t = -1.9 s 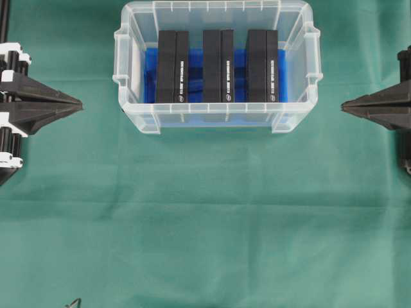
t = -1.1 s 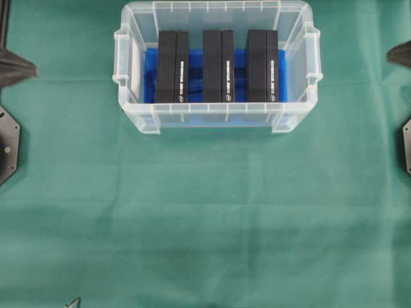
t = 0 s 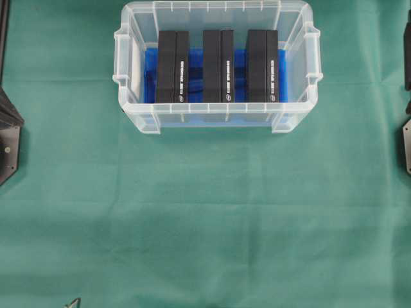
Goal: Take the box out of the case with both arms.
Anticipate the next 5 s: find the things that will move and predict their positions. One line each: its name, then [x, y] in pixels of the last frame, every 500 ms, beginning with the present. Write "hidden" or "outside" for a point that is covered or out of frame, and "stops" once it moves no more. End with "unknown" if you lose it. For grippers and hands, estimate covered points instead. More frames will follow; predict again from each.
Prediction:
robot's left gripper: [8, 122] [10, 119] [3, 115] [5, 77] [15, 34] [19, 34] [16, 38] [15, 41] [56, 45] [113, 35] [155, 29]
robot's right gripper: outside outside outside outside outside outside outside [404, 37] [357, 40] [304, 33] [274, 34]

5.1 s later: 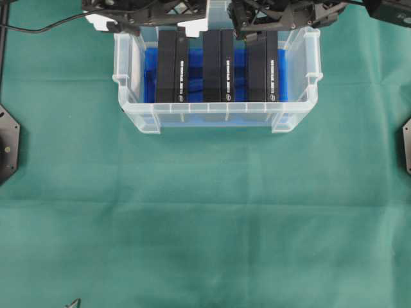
robot's left gripper: [160, 26] [172, 23] [172, 23] [172, 23] [172, 23] [171, 25] [171, 37] [176, 53] [170, 57] [172, 59] [172, 60]
robot's right gripper: [272, 34] [271, 34] [271, 34] [271, 33] [271, 33] [271, 33] [269, 41] [263, 56] [263, 60] [261, 60] [267, 67]

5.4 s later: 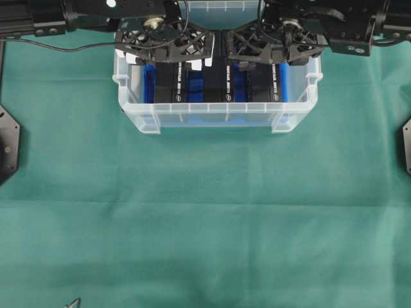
black box: [171, 73] [172, 71] [173, 64] [171, 49] [168, 33] [165, 25] [163, 25] [163, 26] stops
black box: [264, 73] [262, 71] [263, 66] [266, 53] [273, 36] [280, 23] stops
robot's left gripper: [172, 60] [171, 60] [176, 49] [166, 12] outside outside outside outside stops
robot's right gripper: [266, 69] [265, 69] [264, 55] [274, 32] [278, 4] outside outside stops

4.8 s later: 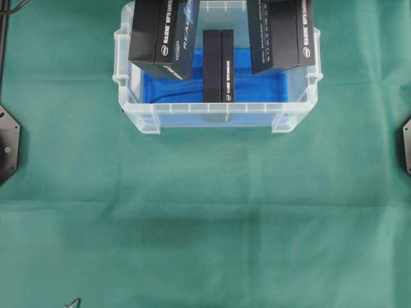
black box: [164, 26] [161, 31] [161, 79] [160, 128] [159, 176] [159, 174] [159, 173] [159, 173] [159, 173] [158, 180] [155, 195]
black box: [281, 23] [279, 28] [279, 76] [279, 124] [279, 172] [279, 170] [279, 168] [279, 168] [279, 168] [273, 177] [259, 199]
robot's left gripper: outside outside [161, 29] [160, 123] [152, 159] [152, 157] [152, 156] [152, 156] [153, 156] [155, 159] [149, 186]
robot's right gripper: outside outside [289, 42] [288, 123] [291, 159] [291, 156] [291, 155] [291, 155] [291, 155] [291, 157] [258, 194]

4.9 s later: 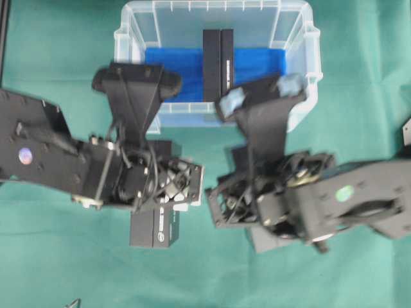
black box: [155, 194] [155, 198] [162, 202] [170, 206] [173, 208] stops
black box: [261, 197] [251, 207] [250, 204] [250, 201] stops
robot's left gripper: [150, 182] [148, 192] [164, 202] [164, 206] [165, 207] [169, 207] [170, 182] [156, 170] [155, 167] [152, 166] [126, 165]
robot's right gripper: [262, 188] [255, 201] [260, 202] [259, 201] [259, 202] [264, 200] [282, 177] [293, 154] [294, 155] [294, 154] [333, 155]

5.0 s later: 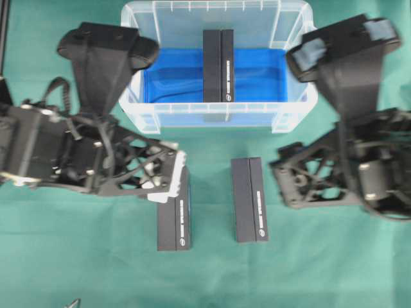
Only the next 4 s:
robot's left gripper: [130, 164] [63, 167] [6, 166] [6, 166] [9, 135] [10, 78] [9, 60] stops
robot's right gripper: [327, 156] [399, 146] outside outside outside outside outside stops

